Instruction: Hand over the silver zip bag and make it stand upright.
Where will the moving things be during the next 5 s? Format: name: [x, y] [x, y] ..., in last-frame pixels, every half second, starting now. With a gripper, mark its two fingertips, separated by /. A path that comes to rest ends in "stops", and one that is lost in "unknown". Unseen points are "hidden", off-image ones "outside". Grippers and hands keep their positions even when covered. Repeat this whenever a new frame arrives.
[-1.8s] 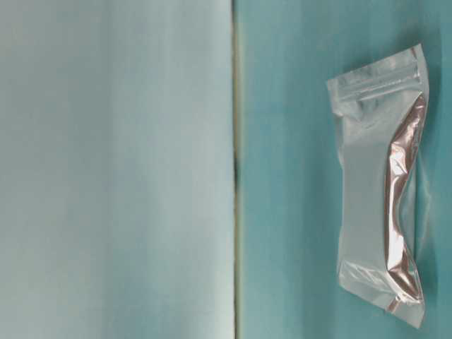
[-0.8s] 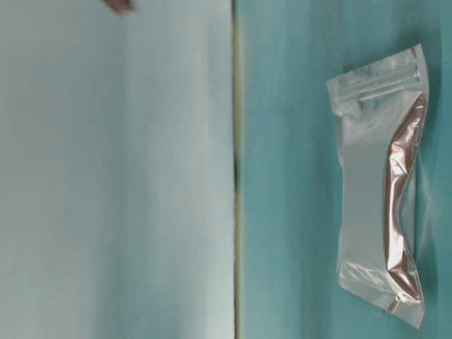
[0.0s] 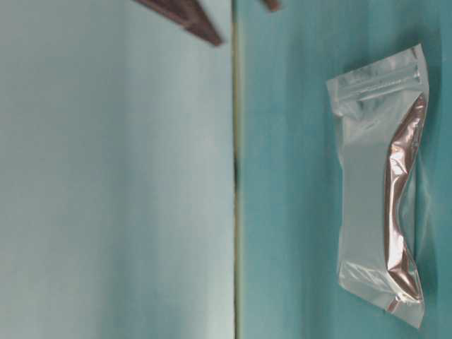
silver zip bag: [380, 185] [380, 185] [380, 185] [380, 185] [380, 185] [372, 182] [346, 174] [320, 165] [294, 150] [261, 143] [253, 136]
left gripper: [219, 42]/[275, 9] [317, 60]/[369, 15] [333, 89]/[375, 46] [343, 131]/[381, 92] [343, 138]/[381, 97] [387, 124]/[391, 119] [326, 129]/[329, 124] [264, 133]/[267, 129] [210, 134]/[213, 130] [186, 143]/[188, 141] [179, 141]/[181, 140]

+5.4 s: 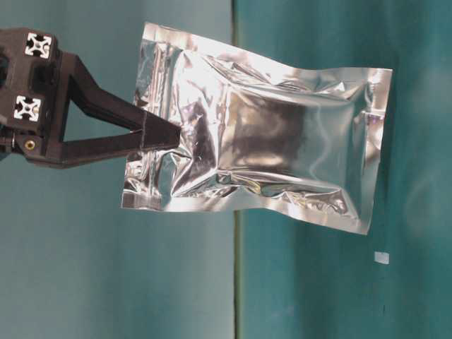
silver zip bag: [253, 131] [260, 135] [256, 147] [258, 146] [260, 148] [262, 151] [263, 152] [265, 153] [268, 153] stops
left gripper: [179, 136]/[180, 136] [190, 138]/[191, 138] [191, 153]/[191, 152] [195, 154]/[195, 154] [199, 157]/[199, 157] [201, 162]/[201, 162] [204, 162]/[204, 162] [207, 163]/[207, 163] [209, 164]/[209, 164] [213, 162]/[212, 162] [214, 160]/[211, 161]
right gripper: outside outside outside outside [253, 300]/[239, 289] [292, 222]/[271, 222] [334, 165]/[298, 173] [337, 147]/[305, 156] [329, 143]/[312, 151] [329, 143]/[315, 150] [331, 143]/[317, 150]

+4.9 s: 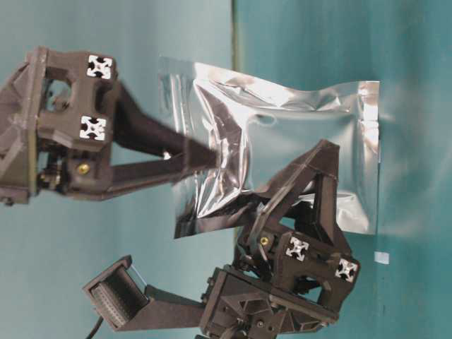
left gripper: [217, 160]/[215, 161] [205, 161]/[199, 162] [129, 137]/[124, 138] [80, 103]/[82, 101] [32, 52]/[39, 51] [11, 10]/[20, 8] [18, 5]/[29, 3] outside outside outside outside

